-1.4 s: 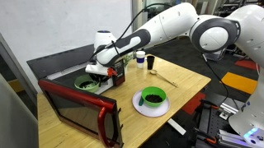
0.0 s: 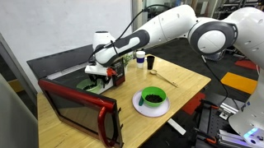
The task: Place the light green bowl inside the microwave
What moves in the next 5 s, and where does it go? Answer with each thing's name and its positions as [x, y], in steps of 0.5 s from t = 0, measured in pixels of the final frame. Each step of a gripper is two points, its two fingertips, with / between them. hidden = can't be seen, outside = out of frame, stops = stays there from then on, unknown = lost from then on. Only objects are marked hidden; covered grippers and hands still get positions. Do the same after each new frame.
gripper: [104, 87]/[97, 86] [104, 87]/[95, 86] [102, 87]/[92, 87] [101, 88]/[91, 88] [101, 88]/[91, 89] [101, 85]/[89, 86] [102, 83]/[89, 85] [105, 84]/[92, 87] [107, 82]/[94, 84] [110, 81]/[97, 83] [112, 81]/[98, 84]

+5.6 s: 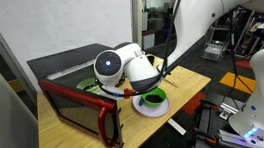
gripper: [116, 82]/[102, 83] [120, 78]/[106, 78] [125, 78]/[111, 76] [126, 83]/[112, 81] [122, 87]/[108, 86] [119, 90]/[105, 90] [117, 91]/[103, 91] [116, 91]/[102, 92] [113, 91]/[100, 92] [111, 88]/[98, 89] [111, 85]/[98, 86]

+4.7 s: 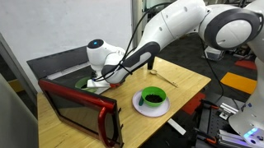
gripper: [111, 86]/[98, 87] [111, 85]/[98, 86] [110, 85]/[97, 86] [109, 86]/[96, 86] [110, 89]/[97, 90] [112, 90]/[99, 92] [118, 92]/[104, 94] [130, 95]/[115, 99] [141, 88]/[126, 93] [159, 78]/[146, 87] [171, 68]/[162, 80]

